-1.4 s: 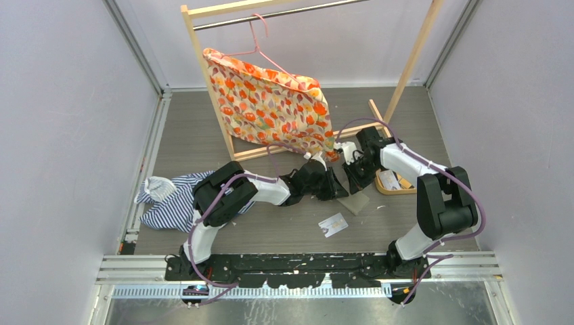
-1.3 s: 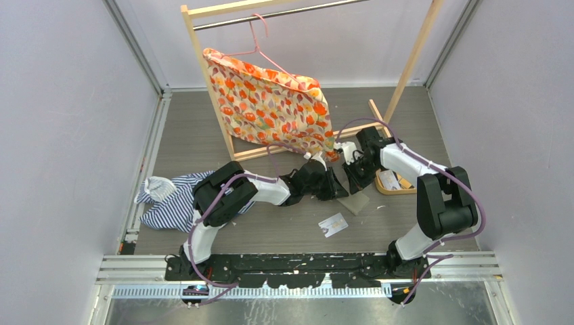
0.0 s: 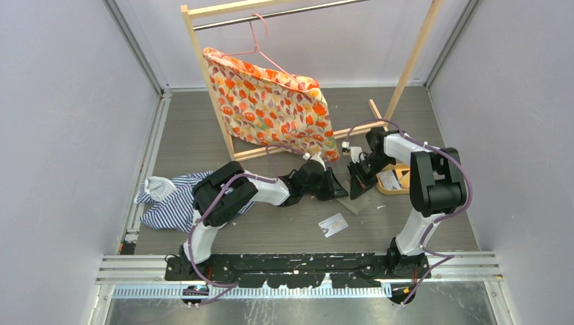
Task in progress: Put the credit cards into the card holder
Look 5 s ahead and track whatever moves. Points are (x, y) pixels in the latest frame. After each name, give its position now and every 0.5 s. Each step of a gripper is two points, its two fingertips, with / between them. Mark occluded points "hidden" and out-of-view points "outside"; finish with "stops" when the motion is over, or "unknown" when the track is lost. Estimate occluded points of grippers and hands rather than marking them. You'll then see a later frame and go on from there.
robot's right gripper: (352, 198)/(352, 198) (349, 195)/(349, 195) (351, 191)/(356, 187) stops

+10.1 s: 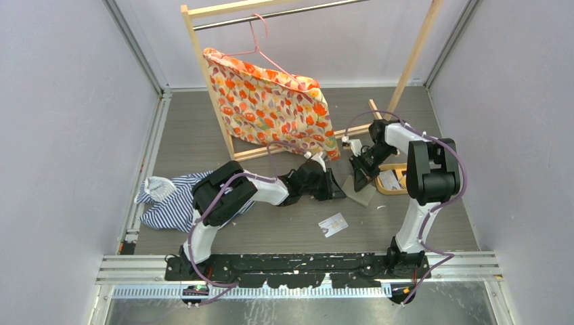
grey-green card holder: (359, 191) (359, 191) (358, 190) (358, 191) (349, 193) (342, 195) (342, 195) stops
robot's left gripper: (342, 195)/(345, 195) (341, 188)/(344, 188) (332, 182)/(340, 183) (344, 194)/(349, 193) (340, 193)/(346, 192) (323, 183)/(330, 182) (327, 195)/(334, 195) (333, 207)/(340, 207) (325, 191)/(333, 191) (334, 194)/(338, 193) (337, 195)/(341, 194)
robot's right gripper: (356, 190)/(356, 190) (352, 191)/(353, 189) (365, 168)/(370, 166) (364, 176)/(366, 175) (359, 187)/(361, 186) (358, 183)/(362, 183) (357, 194)/(359, 194) (351, 183)/(355, 183) (356, 186)/(362, 185) (349, 192)/(355, 191) (353, 192)/(355, 191)

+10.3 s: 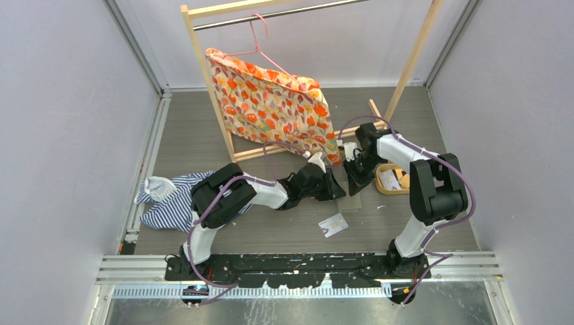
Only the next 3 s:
robot's left gripper: (342, 194)/(345, 194) (342, 194)/(345, 194) (331, 194)/(338, 194) (305, 195)/(315, 200) (278, 201)/(297, 209) (267, 182)/(288, 187) (216, 146)/(243, 148)
robot's right gripper: (351, 194)/(351, 194) (349, 198)/(349, 198) (341, 195)/(346, 191) (348, 202)/(350, 194) (353, 215)/(352, 205) (374, 173)/(393, 161) (410, 129)/(439, 134)

